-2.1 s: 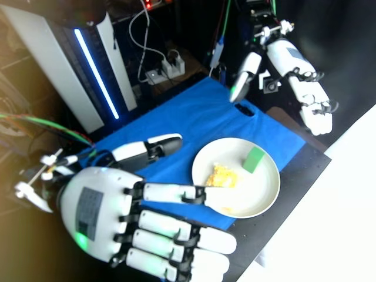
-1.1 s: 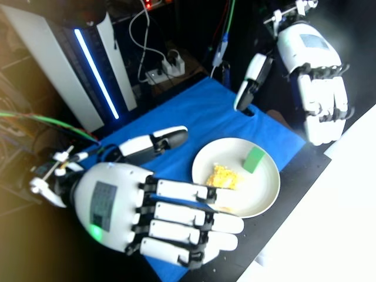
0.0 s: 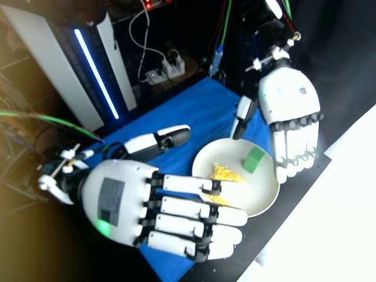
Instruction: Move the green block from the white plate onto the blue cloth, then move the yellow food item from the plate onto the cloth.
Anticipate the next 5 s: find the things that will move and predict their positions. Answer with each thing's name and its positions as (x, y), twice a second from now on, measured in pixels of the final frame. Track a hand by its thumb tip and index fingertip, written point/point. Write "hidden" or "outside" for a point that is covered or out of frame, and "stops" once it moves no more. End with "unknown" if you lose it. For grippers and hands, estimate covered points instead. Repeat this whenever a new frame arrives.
green block: (254, 160) (254, 160) (254, 160) (255, 160) (257, 156) (253, 137) (236, 120) (222, 116) (215, 117) stops
right robot hand: (234, 139)/(281, 182) (235, 146)/(278, 187) (239, 153)/(268, 187) (247, 153)/(263, 177) (253, 150)/(261, 167) (251, 130)/(257, 148) (234, 113)/(236, 128) (221, 109)/(221, 123) (215, 112)/(214, 125) (212, 112)/(212, 127) (207, 108)/(211, 129)

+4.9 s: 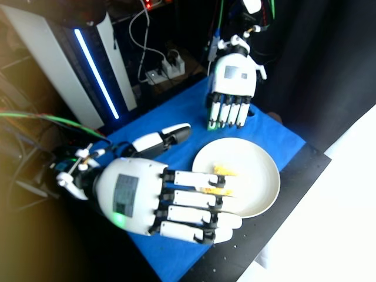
left robot hand: (190, 130)/(250, 186) (191, 130)/(251, 186) (190, 137)/(249, 187) (204, 139)/(285, 166) (219, 170)/(271, 183) (223, 173)/(272, 167) (226, 175)/(276, 169) (224, 177)/(270, 177) (223, 178)/(259, 178) (221, 178)/(247, 179) (215, 174)/(235, 174)
right robot hand: (209, 109)/(211, 128) (200, 103)/(210, 131) (194, 79)/(225, 112) (229, 92)/(297, 119) (246, 103)/(318, 129) (248, 104)/(321, 129) (247, 103)/(321, 129) (245, 105)/(317, 130) (244, 105)/(316, 131) (242, 105)/(315, 132) (240, 106)/(314, 134)

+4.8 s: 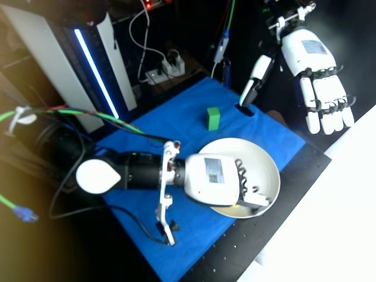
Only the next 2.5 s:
yellow food item: (225, 186) (214, 177) (188, 154) (170, 141) stops
left robot hand: (220, 179)/(240, 179) (207, 167)/(228, 165) (182, 144)/(201, 142) (165, 132)/(183, 129) (160, 132)/(188, 117) (157, 129)/(200, 98)
right robot hand: (241, 106)/(314, 133) (238, 106)/(313, 137) (240, 108)/(311, 138) (241, 108)/(310, 137) (240, 107)/(309, 137) (239, 107)/(307, 137)

